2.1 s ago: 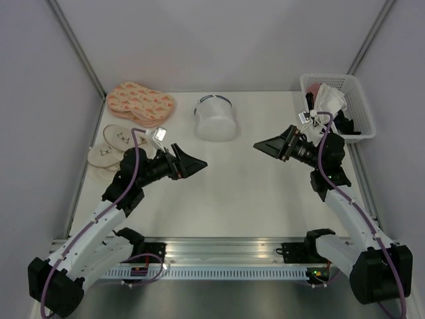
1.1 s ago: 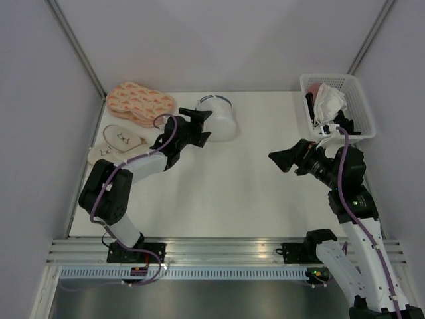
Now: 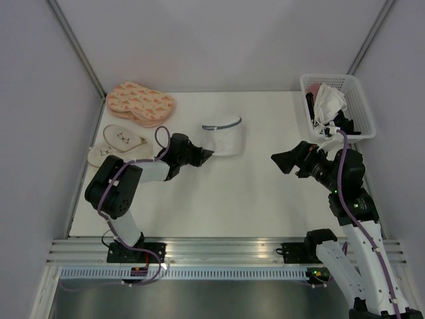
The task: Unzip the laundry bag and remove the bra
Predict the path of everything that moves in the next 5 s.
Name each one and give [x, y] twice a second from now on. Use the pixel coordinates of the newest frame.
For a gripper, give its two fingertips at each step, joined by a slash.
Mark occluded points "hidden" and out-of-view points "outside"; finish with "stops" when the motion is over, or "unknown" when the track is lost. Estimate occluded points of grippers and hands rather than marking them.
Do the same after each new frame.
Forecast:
white mesh laundry bag: [222, 136] [235, 162] [236, 164] [236, 163] [236, 163] [237, 162] [240, 164] [239, 166] [239, 167] [238, 169] [235, 169]
robot's left gripper: [212, 152]/[212, 152] [222, 189]/[227, 178] [218, 188]/[224, 177] [207, 181]/[216, 167] [223, 167]/[230, 152] [230, 161]/[230, 161] [234, 163]/[234, 163] [232, 165]/[232, 165] [234, 165]/[234, 165] [233, 169]/[233, 169] [228, 167]/[228, 167]
robot's right gripper: [273, 155]/[290, 157] [272, 156]/[289, 159] [272, 158]/[289, 161] [271, 160]/[289, 162] [270, 165]/[288, 167] [260, 171]/[275, 171] [232, 182]/[247, 179] [226, 176]/[237, 174] [234, 174]/[235, 174] [240, 173]/[240, 173] [233, 182]/[247, 180]

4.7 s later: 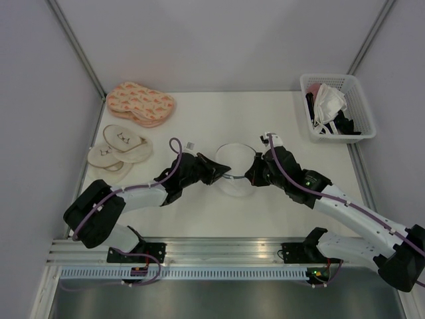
robot's left gripper: [229, 168]/[229, 168] [229, 167]/[229, 167] [229, 166]/[229, 166] [230, 166]/[230, 166] [228, 168]/[228, 168] [231, 153]/[231, 153] [216, 155]/[227, 145] [225, 176]/[238, 166] [234, 172]/[234, 172] [220, 164]/[220, 164] [224, 150]/[230, 146]
robot's right gripper: [246, 174]/[246, 174] [229, 183]/[243, 181] [225, 181]/[231, 180] [230, 177]/[230, 177] [245, 179]/[245, 179] [255, 177]/[255, 177] [248, 178]/[248, 178] [239, 184]/[239, 184] [238, 187]/[238, 187] [250, 185]/[250, 185] [253, 179]/[253, 179]

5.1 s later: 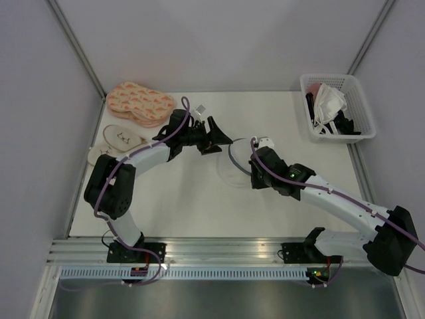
white mesh laundry bag: [240, 163] [241, 168] [242, 171] [237, 165] [239, 161] [241, 163] [240, 167] [241, 168] [243, 169] [251, 169] [252, 170]
robot's left gripper: [222, 149]/[232, 142] [219, 166]/[232, 158] [235, 173]/[235, 172] [225, 165]/[225, 165] [228, 158]/[229, 157] [216, 160]/[231, 152] [232, 175]/[235, 173] [233, 173]/[233, 173] [224, 177]/[239, 169] [209, 173]/[225, 164] [224, 176]/[237, 166]
robot's right gripper: [252, 179]/[252, 179] [238, 183]/[238, 183] [234, 184]/[234, 184] [241, 189]/[241, 189] [251, 184]/[251, 184] [240, 183]/[240, 183] [230, 185]/[230, 185] [241, 190]/[241, 190] [263, 185]/[263, 185] [276, 180]/[291, 180] [271, 168]/[293, 169]

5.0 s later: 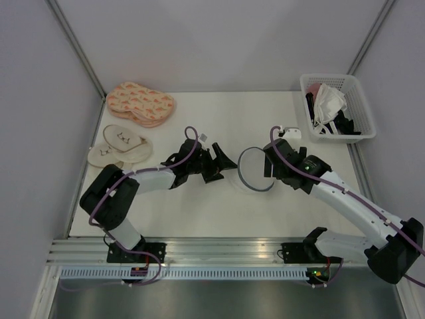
white mesh laundry bag: [252, 170] [258, 172] [261, 173] [261, 173] [260, 175] [257, 178] stops
white bra: hidden hidden hidden hidden [258, 177] [246, 176] [242, 177] [242, 177] [242, 177] [244, 178] [247, 178]
robot's left gripper: [224, 176]/[237, 166] [242, 173]/[243, 171] [245, 172]/[245, 172] [245, 172]/[245, 172] [243, 175]/[243, 175] [222, 177]/[222, 177] stops
robot's right gripper: [271, 168]/[293, 169] [259, 168]/[280, 166] [252, 170]/[272, 168] [248, 167]/[268, 165] [265, 165]/[285, 165] [293, 166]/[315, 169] [253, 165]/[272, 164] [231, 179]/[246, 176] [230, 180]/[243, 178] [229, 185]/[232, 185] [247, 174]/[247, 174]

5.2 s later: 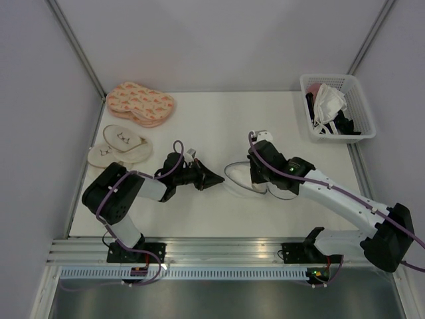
white mesh laundry bag: [259, 180] [245, 176] [261, 185] [262, 186] [261, 186] [258, 187] [248, 189] [238, 189] stops
white bra: [248, 177] [246, 125] [305, 118] [348, 118] [350, 112] stops
robot's left gripper: [224, 179]/[224, 179] [224, 182]/[224, 182] [225, 184]/[225, 184] [226, 184]/[226, 184] [227, 182]/[227, 182] [224, 184]/[224, 184] [213, 183]/[213, 183] stops
robot's right gripper: [253, 173]/[253, 173] [262, 123]/[262, 123] [312, 91]/[312, 91] [362, 97]/[362, 97] [330, 91]/[339, 98] [317, 82]/[334, 91] [293, 162]/[309, 169] [273, 195]/[287, 201] [271, 198]/[279, 201] [273, 202]/[281, 204] [277, 197]/[277, 197]

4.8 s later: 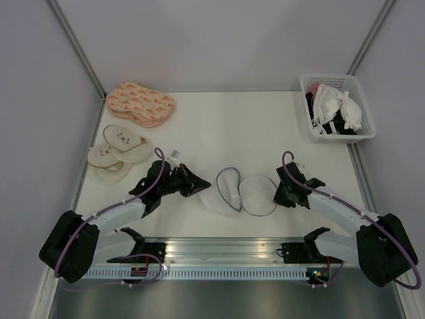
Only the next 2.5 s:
white mesh laundry bag: [238, 191] [234, 187] [230, 189] stops
robot's left gripper: [210, 184]/[210, 184] [211, 185]/[211, 185] [216, 182]/[216, 182] [215, 183]/[221, 172] [205, 183]/[213, 172] [215, 177]/[224, 171]
robot's right gripper: [276, 202]/[276, 202] [263, 167]/[263, 167] [224, 181]/[224, 181] [218, 178]/[218, 178] [214, 186]/[223, 181] [232, 163]/[249, 158]

